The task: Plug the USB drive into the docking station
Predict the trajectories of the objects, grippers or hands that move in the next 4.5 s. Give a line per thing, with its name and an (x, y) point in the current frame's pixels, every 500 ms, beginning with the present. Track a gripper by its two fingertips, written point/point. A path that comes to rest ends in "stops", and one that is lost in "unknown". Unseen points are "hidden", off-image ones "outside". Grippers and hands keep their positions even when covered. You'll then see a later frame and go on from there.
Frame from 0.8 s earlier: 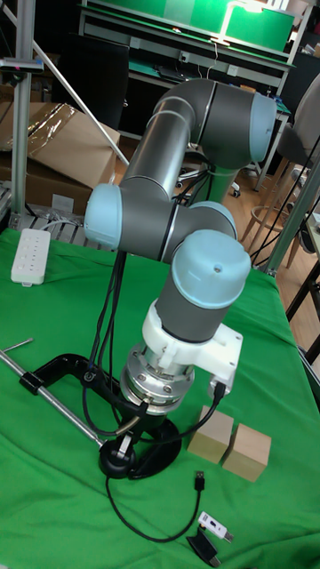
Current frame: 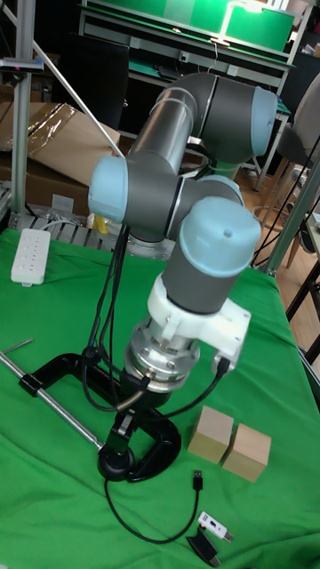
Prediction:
black two-finger gripper: (119, 444)/(122, 440) (127, 418)/(130, 417) (129, 400)/(133, 400) (124, 392)/(128, 393) (121, 387)/(125, 388) (121, 385)/(125, 387) (121, 382)/(125, 383) (121, 375)/(125, 377) (121, 369)/(126, 370) (122, 365)/(126, 366)

